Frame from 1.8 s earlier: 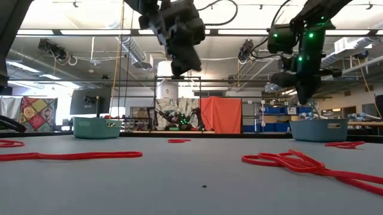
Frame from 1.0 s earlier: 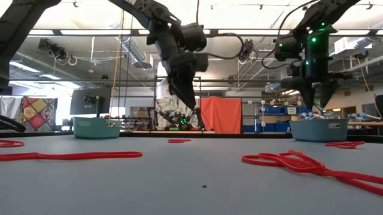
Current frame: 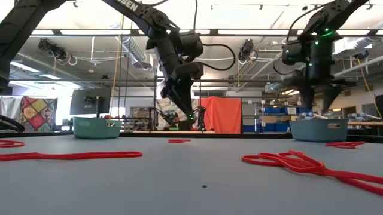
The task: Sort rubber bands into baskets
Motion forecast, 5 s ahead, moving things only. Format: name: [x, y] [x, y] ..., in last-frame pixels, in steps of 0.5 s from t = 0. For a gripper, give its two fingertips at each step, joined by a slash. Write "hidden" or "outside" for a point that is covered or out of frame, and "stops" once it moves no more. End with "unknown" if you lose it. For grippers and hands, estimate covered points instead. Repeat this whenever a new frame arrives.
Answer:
red rubber band: [179, 141] [179, 141] [179, 141] [194, 123] [208, 104] [223, 86] [231, 75] [236, 68] [259, 68] [354, 60] hidden
robot's left gripper: [186, 113]/[190, 111] [185, 114]/[189, 112] [183, 115]/[186, 113] [180, 137]/[185, 137] [182, 148]/[183, 148] [228, 80]/[228, 80] [241, 59]/[241, 59] [244, 56]/[244, 56] [242, 57]/[244, 52] [257, 36]/[259, 29] [268, 41]/[271, 34]
robot's right gripper: [306, 111]/[322, 112] [315, 111]/[331, 110] [302, 110]/[317, 113] [297, 109]/[312, 112] [295, 108]/[309, 110] [272, 84]/[279, 95] [245, 46]/[246, 63] [247, 58]/[247, 59] [270, 66]/[270, 67] outside outside

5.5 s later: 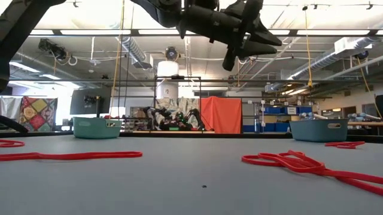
red rubber band: [345, 145] [345, 145] [345, 145] [345, 145] [345, 145] [339, 140] [334, 105] [329, 61] [325, 18] [323, 4] [375, 17]
robot's left gripper: [276, 50]/[280, 43] [281, 38]/[286, 31] [287, 39]/[293, 31] [313, 93]/[321, 87] [328, 114]/[346, 108] [328, 143]/[344, 146] [339, 147]/[340, 147] [348, 38]/[348, 37] outside outside [297, 22]/[305, 8]
robot's right gripper: outside outside outside outside outside outside outside outside outside/[347, 20] outside/[337, 9] outside

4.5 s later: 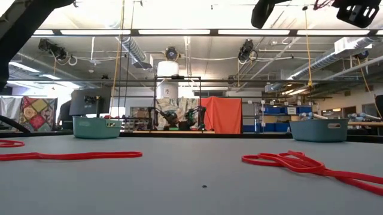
red rubber band: [323, 4] [375, 17] hidden hidden hidden hidden hidden hidden hidden hidden hidden
red rubber band: [10, 143] [10, 143] [10, 143] [10, 143] [10, 143] [10, 143] [10, 143] [10, 143] [8, 144] [9, 144] [19, 143]
robot's left gripper: outside [297, 22]/[305, 8] [280, 38]/[286, 23] [264, 48]/[269, 34] [245, 60]/[248, 49] [218, 32]/[218, 21] [149, 108]/[143, 100] [82, 119]/[79, 115] [2, 148]/outside [5, 150]/[5, 150] [50, 120]/[50, 120]
robot's right gripper: outside/[337, 9] outside outside outside outside outside outside outside outside/[358, 26] outside/[330, 19] outside/[317, 23]

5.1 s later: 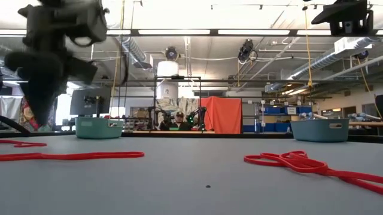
red rubber band: [21, 143] [67, 106] [113, 70] [150, 40] hidden hidden hidden [332, 15] hidden hidden hidden
robot's left gripper: [44, 125]/[44, 125] [11, 149]/[7, 151] [49, 135]/[49, 135] [163, 21]/[163, 20] outside outside outside [197, 17]/[197, 6] [179, 48]/[180, 38] [155, 73]/[155, 65] [149, 69]/[150, 60]
robot's right gripper: outside/[315, 24] outside/[319, 23] outside/[310, 28] outside/[261, 24] outside/[223, 12] outside outside [261, 6]/[261, 7] outside outside outside

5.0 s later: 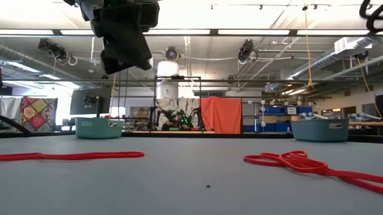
robot's left gripper: [149, 69]/[150, 60] [131, 80]/[132, 72] [68, 163]/[66, 161] [67, 174]/[67, 174] [188, 41]/[188, 40] outside outside outside outside outside outside

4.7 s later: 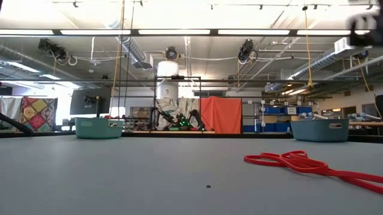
red rubber band: [286, 161] [286, 161] [286, 161] [286, 161] [285, 160] [278, 153] [265, 115] [279, 24] [265, 19] [271, 24] hidden
red rubber band: [344, 175] [344, 175] [344, 175] [344, 175] [343, 175] [338, 175] [329, 168] [339, 154] stops
robot's left gripper: outside outside outside [273, 9]/outside [269, 117]/[278, 114] [250, 167]/[254, 169] [262, 76]/[262, 76] outside outside outside outside
robot's right gripper: outside outside outside outside outside outside outside outside/[376, 0] outside outside outside

